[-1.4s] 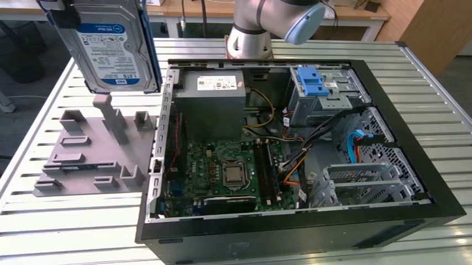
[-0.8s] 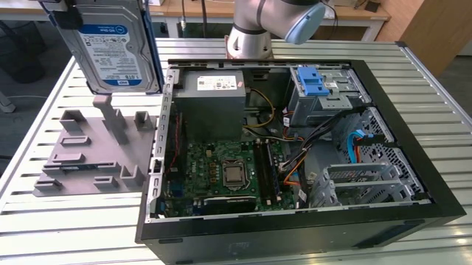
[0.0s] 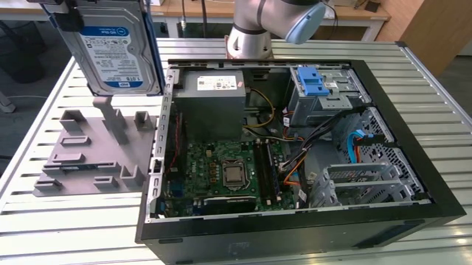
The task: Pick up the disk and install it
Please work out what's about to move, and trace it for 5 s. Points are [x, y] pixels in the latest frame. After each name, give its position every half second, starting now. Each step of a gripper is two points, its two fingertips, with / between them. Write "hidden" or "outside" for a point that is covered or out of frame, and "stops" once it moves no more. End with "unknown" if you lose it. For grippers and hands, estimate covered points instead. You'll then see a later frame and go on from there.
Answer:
hard disk in blue caddy: [112, 49] [118, 50] [124, 51] [129, 52] [138, 52] [149, 53] [159, 53] [166, 54] [172, 54] [177, 54] [183, 54]
gripper: [83, 20]/[76, 31] [83, 22]/[76, 33] [84, 24]/[77, 36] [97, 24]/[91, 36] [112, 24]/[107, 36] [123, 25]/[119, 37] [136, 25]/[132, 37] [144, 26]/[140, 38] [146, 26]/[143, 38] [148, 27]/[145, 38] [153, 27]/[150, 39]

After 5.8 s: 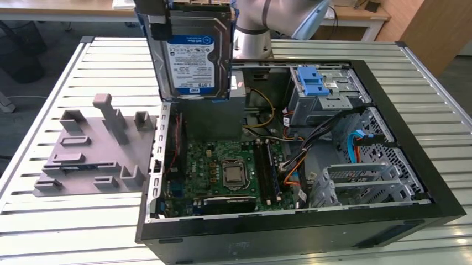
hard disk in blue caddy: [191, 54] [203, 55] [214, 55] [226, 56] [236, 56] [245, 56] [254, 56] [262, 57] [268, 57] stops
gripper: [167, 28]/[165, 40] [177, 29]/[176, 41] [186, 29]/[185, 41] [200, 29]/[200, 41] [214, 30]/[214, 41] [225, 30]/[226, 42] [234, 31]/[235, 42] [241, 31]/[243, 42] [244, 31]/[246, 43] stops

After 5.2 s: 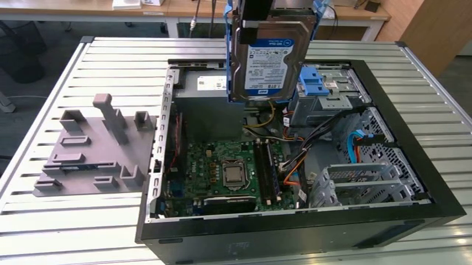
hard disk in blue caddy: [270, 57] [270, 59] [272, 64] [274, 72] [283, 75] [288, 81] [291, 87] [292, 89] [294, 90] stops
gripper: [245, 31]/[247, 43] [245, 32]/[247, 44] [246, 39]/[249, 52] [249, 46]/[251, 59] [259, 48]/[263, 61] [263, 54]/[266, 68] [265, 61]/[268, 75] [267, 62]/[270, 76] stops

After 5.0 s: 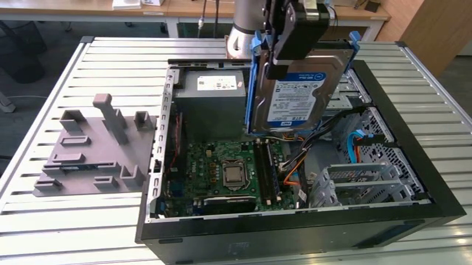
hard disk in blue caddy: [296, 90] [306, 95] [312, 107] [321, 115] [331, 122] [342, 129] [353, 135] [365, 136] [370, 136] [376, 137] [386, 138]
gripper: [270, 62]/[274, 77] [283, 64]/[287, 79] [286, 77]/[291, 93] [295, 85]/[300, 101] [302, 95]/[308, 113] [312, 103]/[319, 122] [326, 107]/[333, 126] [341, 109]/[349, 127] [345, 109]/[354, 127] [356, 109]/[365, 127] [367, 111]/[376, 129]

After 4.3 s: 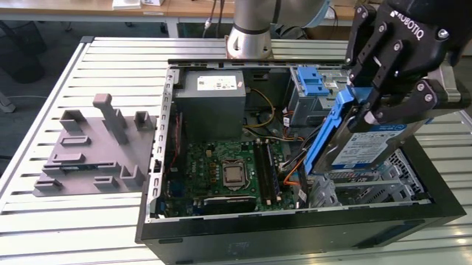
hard disk in blue caddy: [372, 136] [382, 138] [389, 139] [391, 140] [393, 141] [395, 142] [398, 144] [397, 145] [397, 146] [395, 147] [393, 149]
gripper: [350, 109]/[359, 127] [363, 110]/[373, 128] [369, 112]/[379, 130] [371, 113]/[381, 131] [374, 114]/[384, 132] [377, 115]/[387, 133] [379, 117]/[389, 135] [379, 118]/[389, 135] [378, 119]/[388, 137] [377, 121]/[387, 138] [376, 123]/[385, 140]

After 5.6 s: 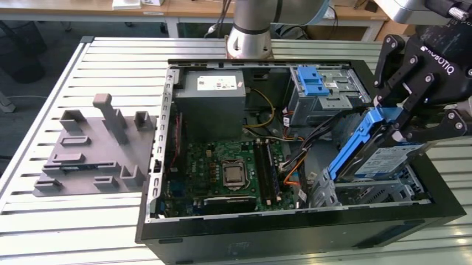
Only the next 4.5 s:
hard disk in blue caddy: [391, 151] [391, 151] [390, 152] [388, 154] [385, 156] [382, 159] [372, 169] [363, 178] [353, 188] [353, 188]
gripper: [374, 125]/[384, 142] [374, 125]/[383, 142] [373, 126]/[382, 144] [371, 129]/[380, 147] [369, 132]/[378, 149] [368, 131]/[378, 151] [364, 132]/[377, 157] [362, 138]/[372, 159] [362, 147]/[366, 156] [362, 150]/[365, 155]

